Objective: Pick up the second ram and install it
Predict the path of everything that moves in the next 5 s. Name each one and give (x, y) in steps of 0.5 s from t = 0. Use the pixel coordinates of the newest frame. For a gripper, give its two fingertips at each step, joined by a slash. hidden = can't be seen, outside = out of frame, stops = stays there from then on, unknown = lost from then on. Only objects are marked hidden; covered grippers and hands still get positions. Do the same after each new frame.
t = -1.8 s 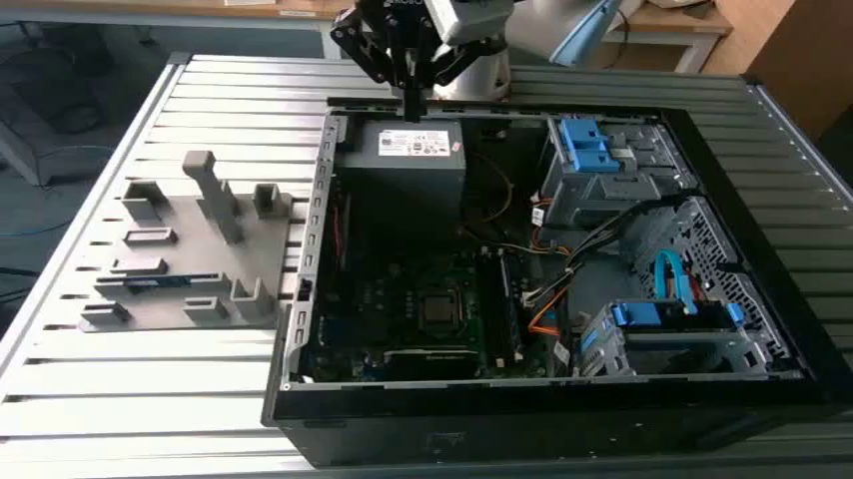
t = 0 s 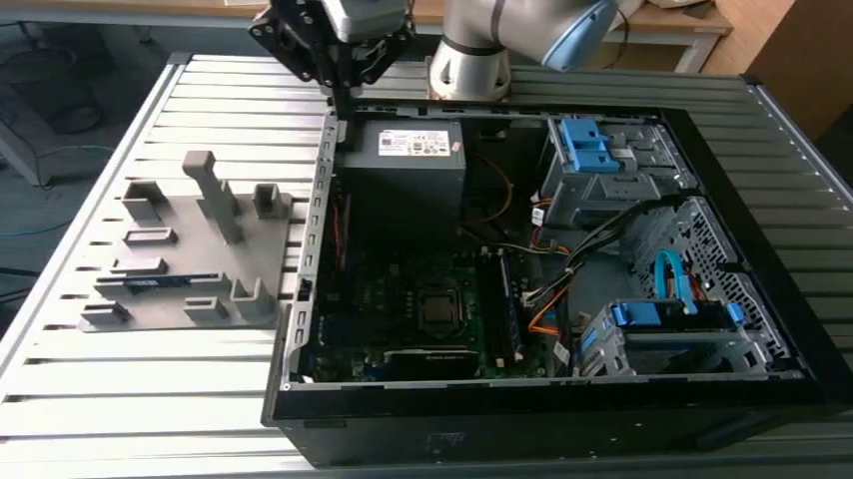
gripper: (348, 114)/(348, 114) (331, 114)/(331, 114) (316, 114)/(316, 114) (299, 114)/(299, 114) (278, 114)/(278, 114) (261, 114)/(260, 114) (247, 114)/(247, 114) (232, 115)/(232, 115) (218, 115)/(218, 115) (205, 115)/(204, 115) (194, 115)/(194, 115)

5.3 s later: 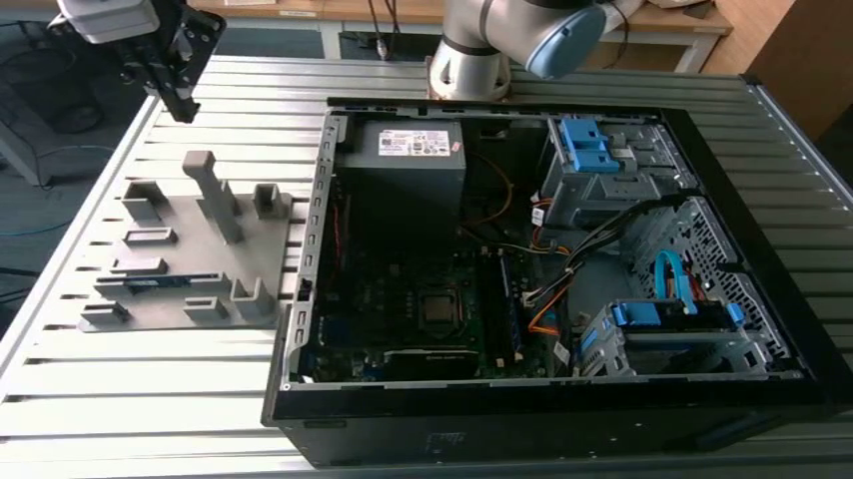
gripper: (188, 115)/(188, 115) (180, 115)/(179, 115) (171, 115)/(171, 115) (164, 115)/(164, 115) (155, 116)/(155, 116) (145, 117)/(145, 117) (135, 120)/(134, 120) (117, 121)/(117, 121) (110, 128)/(109, 128) (110, 142)/(110, 142) (113, 151)/(113, 151)

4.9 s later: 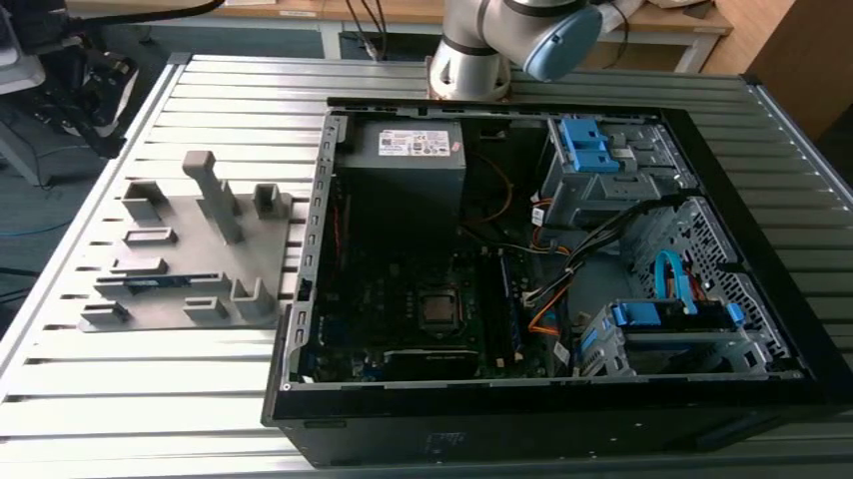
gripper: (113, 150)/(112, 150) (115, 157)/(115, 157) (118, 162)/(118, 162) (120, 167)/(120, 167) (122, 171)/(121, 171) (123, 176)/(123, 176) (125, 179)/(124, 179) (126, 182)/(126, 182) (127, 184)/(127, 184) stops

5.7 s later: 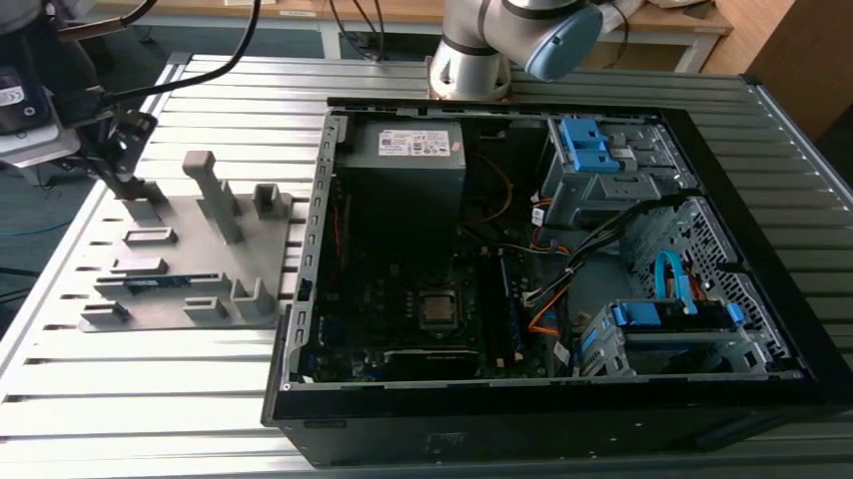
gripper: (131, 192)/(131, 192) (132, 194)/(132, 194) (134, 199)/(134, 199) (138, 205)/(138, 205) (141, 213)/(141, 213) (139, 226)/(138, 226) (142, 231)/(142, 231) (146, 237)/(146, 237) (149, 242)/(149, 242) (153, 247)/(153, 247) (157, 252)/(157, 252)

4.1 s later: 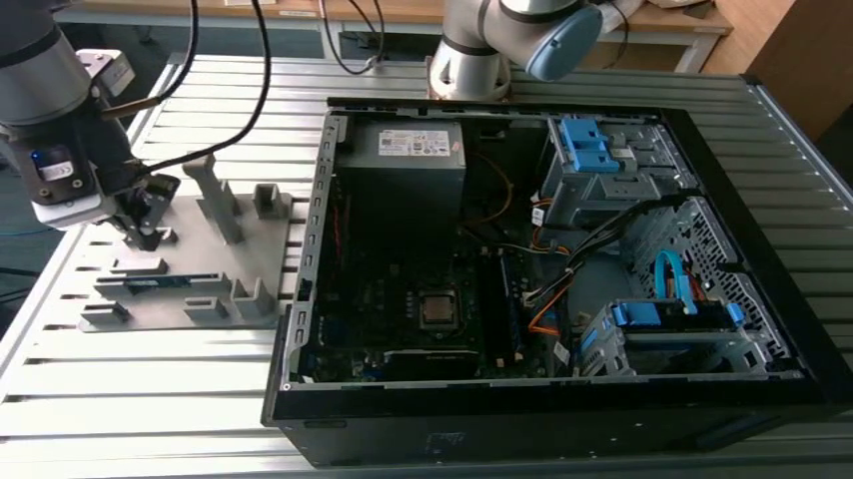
gripper: (150, 243)/(150, 243) (154, 248)/(153, 248) (158, 253)/(157, 253) (161, 258)/(161, 258) stops

